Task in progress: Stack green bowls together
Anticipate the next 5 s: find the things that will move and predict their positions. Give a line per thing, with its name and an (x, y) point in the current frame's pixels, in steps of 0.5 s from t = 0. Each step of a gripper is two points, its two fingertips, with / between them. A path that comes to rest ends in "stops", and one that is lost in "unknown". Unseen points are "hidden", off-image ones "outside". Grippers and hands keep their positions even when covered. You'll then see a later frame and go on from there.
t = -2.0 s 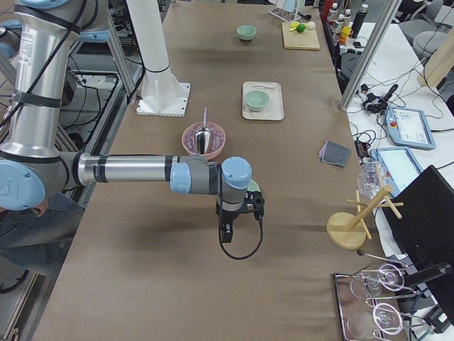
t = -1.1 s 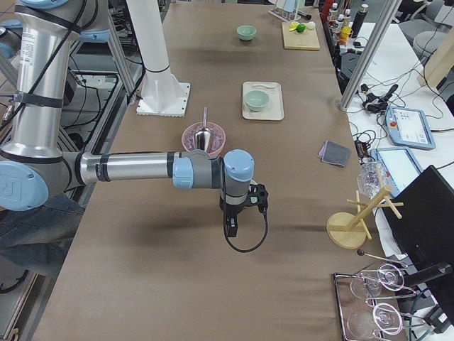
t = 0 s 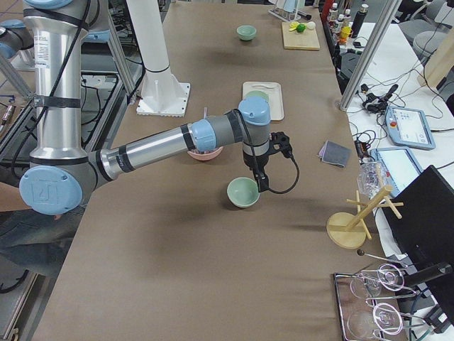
green bowl: (246, 33) (246, 33) (246, 33) (246, 33) (246, 33) (246, 33) (246, 34) (253, 38) (259, 43) (263, 58) (266, 76)
robot's left gripper: outside (271, 5)/(266, 11) (261, 15)/(258, 20) (250, 20)/(248, 24) (252, 25)/(250, 28) (250, 29)/(249, 31) (250, 30)/(249, 30) (252, 30)/(252, 31) (260, 38)/(260, 38) (268, 60)/(268, 60) (266, 73)/(266, 74)
robot's right gripper: (253, 171)/(261, 191) (247, 178)/(255, 198) (244, 184)/(252, 204) (244, 185)/(251, 205) stops

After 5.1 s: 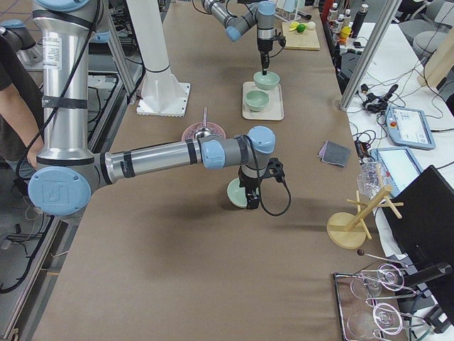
green bowl: (267, 80) (259, 90) (256, 95) stops
robot's left gripper: (264, 76)/(264, 76) (257, 85)/(257, 85) (255, 89)/(255, 90) (255, 90)/(255, 90) (255, 91)/(255, 91) (255, 91)/(256, 91) (255, 91)/(255, 92) (255, 91)/(255, 92) (255, 83)/(256, 90) (258, 56)/(257, 63) (268, 23)/(264, 32)
robot's right gripper: (242, 188)/(249, 208) (243, 189)/(249, 209) (243, 189)/(250, 209) (243, 189)/(250, 208) (243, 188)/(250, 208) (244, 188)/(251, 208) (244, 188)/(251, 208) (244, 188)/(251, 208) (244, 188)/(251, 208) (252, 178)/(260, 198) (251, 181)/(257, 200)

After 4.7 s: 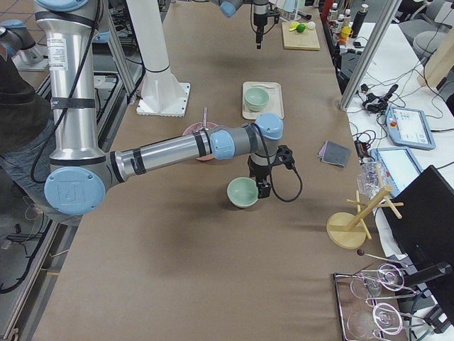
green bowl: (243, 193) (243, 193) (243, 193) (243, 193) (243, 193) (249, 184) (258, 172) (266, 161) (266, 143) (262, 120) (258, 98)
robot's left gripper: (262, 42)/(259, 50) (270, 14)/(265, 22) (271, 3)/(266, 11) (271, 2)/(266, 11) (270, 2)/(265, 11) (270, 2)/(265, 11) (270, 2)/(265, 10) outside/(266, 3) outside outside outside
robot's right gripper: (252, 178)/(260, 197) (250, 186)/(254, 205) (251, 198)/(253, 213) (249, 199)/(250, 211) (246, 203)/(247, 209) (245, 205)/(245, 208) (247, 203)/(247, 204) (263, 184)/(263, 185) (274, 140)/(274, 141) (266, 107)/(266, 108) (255, 98)/(255, 99)

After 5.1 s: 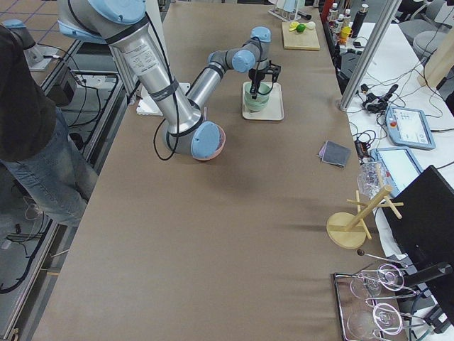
robot's right gripper: (254, 99)/(254, 99) (255, 98)/(255, 99) (255, 98)/(255, 99) (254, 101)/(254, 102) (253, 103)/(253, 103) (253, 103)/(253, 103) (254, 103)/(254, 104) (256, 101)/(254, 106) (265, 96)/(262, 108) (277, 110)/(277, 124) (280, 158)/(285, 175)

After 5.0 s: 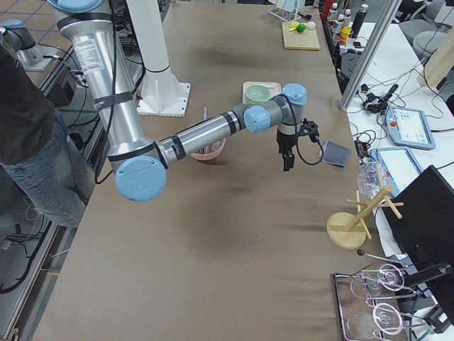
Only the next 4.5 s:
robot's right gripper: (281, 155)/(286, 171) (254, 209)/(259, 230) (225, 226)/(225, 250) (223, 228)/(222, 252) (224, 226)/(224, 251) (225, 225)/(226, 249) (225, 223)/(226, 247) (225, 217)/(225, 241) (223, 217)/(224, 241) (220, 219)/(220, 243)

